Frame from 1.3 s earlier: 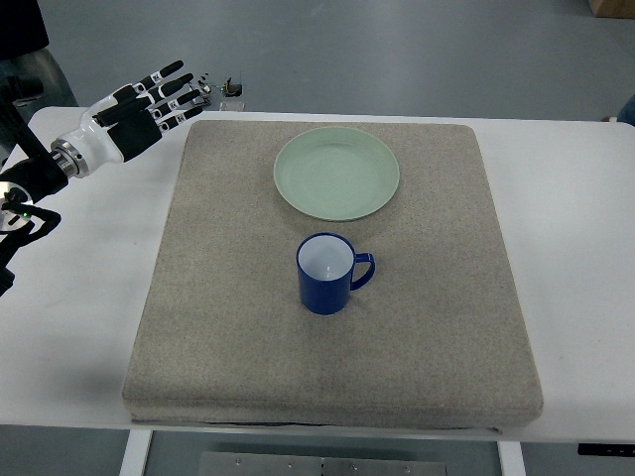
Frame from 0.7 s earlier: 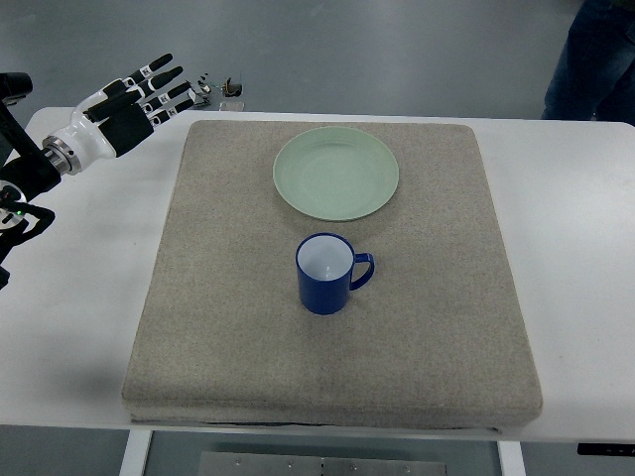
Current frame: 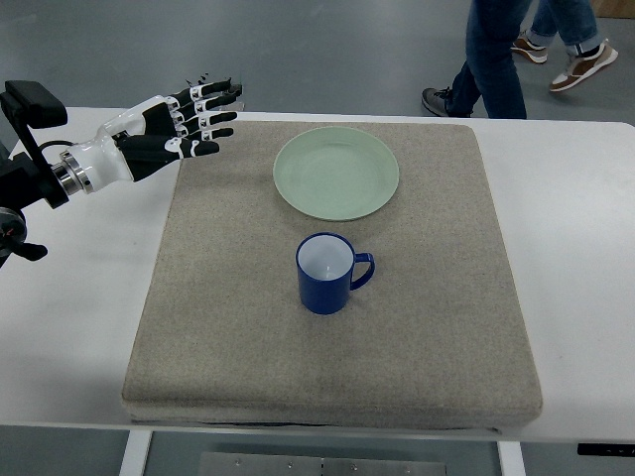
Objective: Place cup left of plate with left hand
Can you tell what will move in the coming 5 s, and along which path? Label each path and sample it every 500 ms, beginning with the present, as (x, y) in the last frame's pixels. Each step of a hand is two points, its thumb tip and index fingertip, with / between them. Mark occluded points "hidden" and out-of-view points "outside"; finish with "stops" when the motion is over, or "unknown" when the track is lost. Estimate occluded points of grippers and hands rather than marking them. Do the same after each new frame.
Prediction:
blue mug with white interior: (329, 273) (329, 273) (329, 273) (329, 273) (329, 273) (329, 274) (324, 264) (285, 203) (216, 150) (194, 156) (203, 170)
black and white robot hand: (218, 148)/(230, 84) (256, 239)/(279, 161) (289, 283)/(316, 206) (310, 290)/(337, 216) (319, 294)/(347, 222) (326, 295)/(351, 231) (324, 280)/(343, 231) (288, 216)/(298, 167) (222, 157)/(214, 110) (203, 161)/(187, 120) (213, 176)/(196, 131)

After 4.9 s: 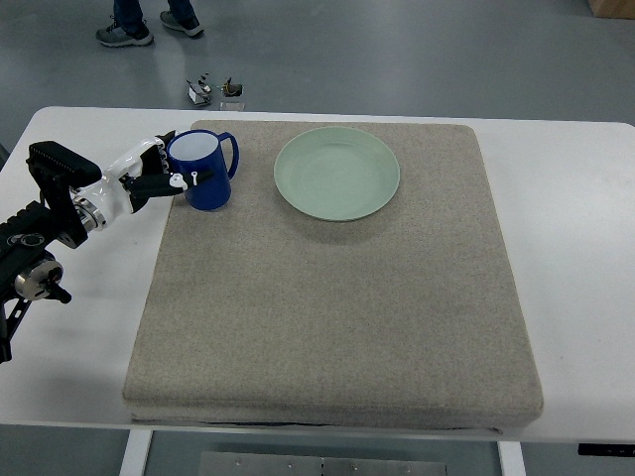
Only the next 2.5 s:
black and white robot hand: (212, 174)/(195, 134) (212, 183)/(201, 121) (155, 120)/(142, 55) (120, 86)/(108, 41) (105, 66)/(105, 47) (129, 53)/(131, 39)

